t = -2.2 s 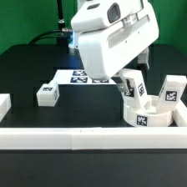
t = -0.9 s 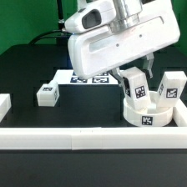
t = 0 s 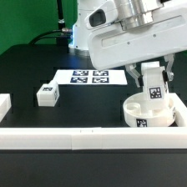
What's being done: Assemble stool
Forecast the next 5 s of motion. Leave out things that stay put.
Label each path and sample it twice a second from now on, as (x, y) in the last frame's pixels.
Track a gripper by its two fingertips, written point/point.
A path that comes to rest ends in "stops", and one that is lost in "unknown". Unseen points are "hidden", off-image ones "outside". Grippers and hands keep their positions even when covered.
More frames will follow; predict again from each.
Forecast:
round white stool seat: (149, 111) (151, 117) (150, 117) (148, 116) stops
white tagged stool leg: (155, 91) (160, 92) (163, 94) (166, 96) (167, 97) stops
white tagged stool leg: (152, 81) (145, 89) (146, 89) (147, 89) stops
gripper: (145, 85)/(163, 82) (152, 84)/(168, 82) (163, 85)/(175, 85) (158, 82)/(180, 81) (153, 76)/(183, 71) (153, 79)/outside (154, 80)/outside (166, 80)/outside (171, 82)/(179, 71) (179, 83)/(170, 75) (182, 90)/(162, 82)

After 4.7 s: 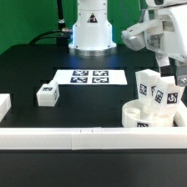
white tagged stool leg: (167, 97) (168, 97) (168, 97) (169, 96) (170, 96) (169, 96) (168, 96) (165, 97) (162, 99) (162, 100) (163, 100)
white tagged stool leg: (148, 89) (148, 90) (149, 90) (150, 89) (147, 88) (145, 88) (143, 88) (144, 90) (145, 90) (146, 89) (146, 89)
gripper: (180, 84)/(166, 77) (181, 93)/(160, 85) (173, 94)/(162, 89) (172, 94)/(167, 88) (169, 95)/(174, 88) (161, 93)/(174, 87) (159, 94)/(176, 89) (156, 94)/(175, 90) (155, 93)/(171, 91) (148, 88)/(179, 84) (147, 83)/(185, 75)

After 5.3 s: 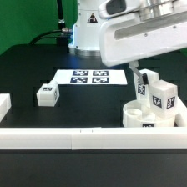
round white stool seat: (149, 116) (149, 116) (149, 116) (149, 116) (149, 116) (149, 116) (151, 118) (152, 118) (153, 119) (153, 119) (154, 120)
white tagged stool leg: (163, 100) (163, 100) (163, 100) (163, 100) (163, 100) (163, 100) (164, 101) (164, 102) (165, 102) (169, 102) (171, 101)
white tagged stool leg: (146, 89) (146, 89) (146, 89) (146, 89) (146, 89) (146, 89) (148, 91) (149, 91) (150, 91) (147, 91) (144, 93)
gripper: (149, 83)/(185, 75) (155, 82)/outside (166, 85)/(182, 75) (169, 86)/(172, 76) (181, 91)/(166, 83) (181, 94)/(158, 86) (172, 95)/(159, 90) (169, 95)/(160, 90) (166, 95)/(166, 89) (165, 95)/(172, 89) (165, 95)/(181, 91)

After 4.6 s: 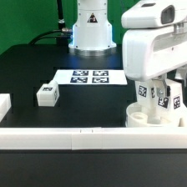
round white stool seat: (153, 119) (154, 120) (153, 120) (153, 120) (153, 120) (154, 118) (153, 117) (152, 116) (148, 116) (148, 116) (145, 115)
white tagged stool leg: (170, 102) (172, 101) (172, 101) (171, 101) (171, 100) (175, 100) (177, 100) (175, 101) (170, 100) (169, 100) (167, 99)
white tagged stool leg: (147, 91) (144, 94) (143, 94) (144, 94) (145, 93) (148, 92) (148, 90) (147, 88) (143, 89) (142, 89) (139, 89)
gripper: (165, 95)/(175, 90) (165, 95)/(181, 91) (162, 94)/(182, 92) (163, 93)/(182, 93) (164, 92)/(181, 93) (173, 91)/(184, 94) (178, 90)/(183, 94) (180, 91)/(179, 96) (182, 89)/(177, 97) (162, 70)/(161, 76) (161, 71)/(160, 77)

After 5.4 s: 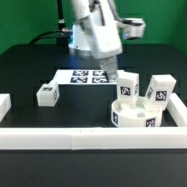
gripper: (110, 79)/(114, 81) (99, 80)/(108, 81) (86, 87)/(112, 85) (48, 92)/(80, 87) (36, 92)/(69, 87) (25, 85)/(56, 80) (32, 81)/(63, 76) (31, 81)/(62, 77) (25, 79)/(56, 79) (32, 87)/(61, 87) (39, 86)/(67, 86)

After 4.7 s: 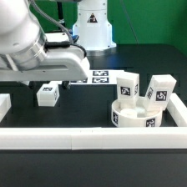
white tagged stool leg: (48, 94) (48, 94) (48, 93) (48, 93) (49, 93) (49, 93) (49, 93) (49, 93) (49, 93) (50, 93) (51, 91)
gripper: (35, 87)/(63, 87) (39, 88)/(67, 87) (41, 87)/(68, 86) (40, 87)/(67, 86) (41, 86)/(68, 84) (39, 74)/(67, 67) (34, 76)/(62, 71) (33, 79)/(62, 74) (34, 95)/(62, 90) (39, 94)/(55, 91) (40, 93)/(55, 90)

